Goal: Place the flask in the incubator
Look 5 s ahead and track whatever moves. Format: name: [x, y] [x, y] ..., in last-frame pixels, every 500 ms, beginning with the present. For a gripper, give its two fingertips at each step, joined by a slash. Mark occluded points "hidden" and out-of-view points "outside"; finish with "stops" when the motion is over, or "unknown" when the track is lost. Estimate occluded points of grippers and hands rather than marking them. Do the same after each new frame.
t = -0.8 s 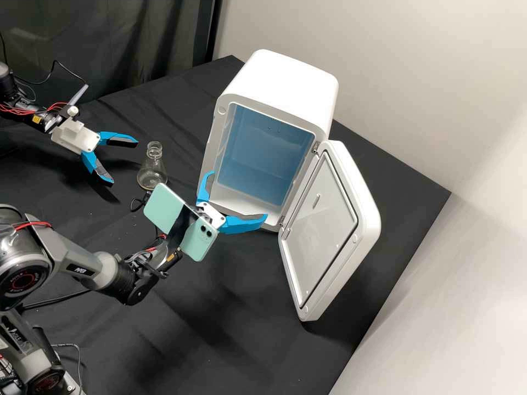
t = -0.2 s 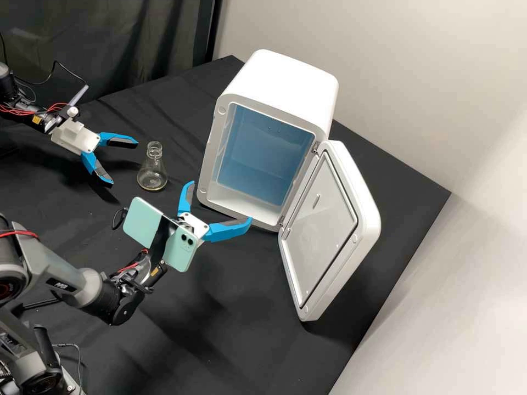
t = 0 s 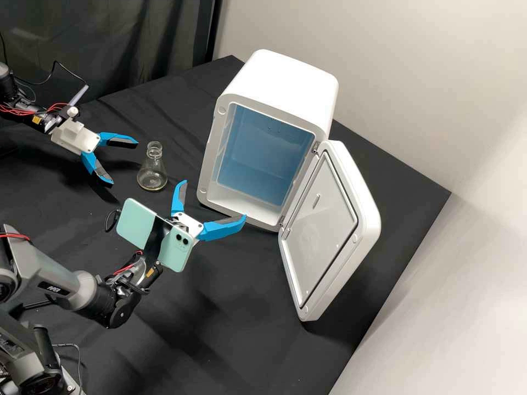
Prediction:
robot's left gripper: [109, 179]/[132, 141] [108, 180]/[132, 143] [108, 181]/[132, 144] [108, 181]/[132, 144] [109, 180]/[132, 142] [108, 181]/[132, 143] [106, 184]/[133, 146] [105, 184]/[133, 146] [122, 175]/[141, 135] [131, 171]/[145, 130] [131, 172]/[144, 131]
robot's right gripper: [214, 218] [199, 224] [190, 232] [183, 236] [170, 201] [162, 201] [163, 217] [162, 218] [162, 212] stops

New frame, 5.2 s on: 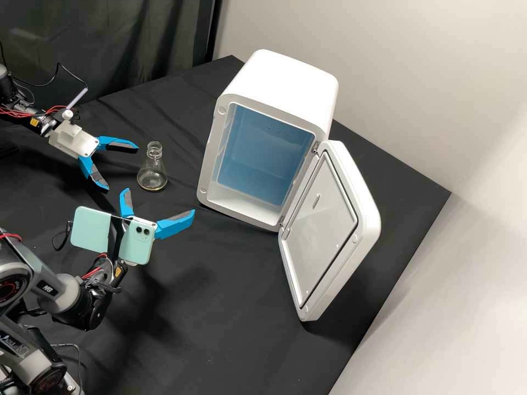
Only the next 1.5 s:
robot's left gripper: [105, 184]/[133, 146] [116, 178]/[138, 139] [131, 171]/[145, 130] [131, 172]/[144, 131]

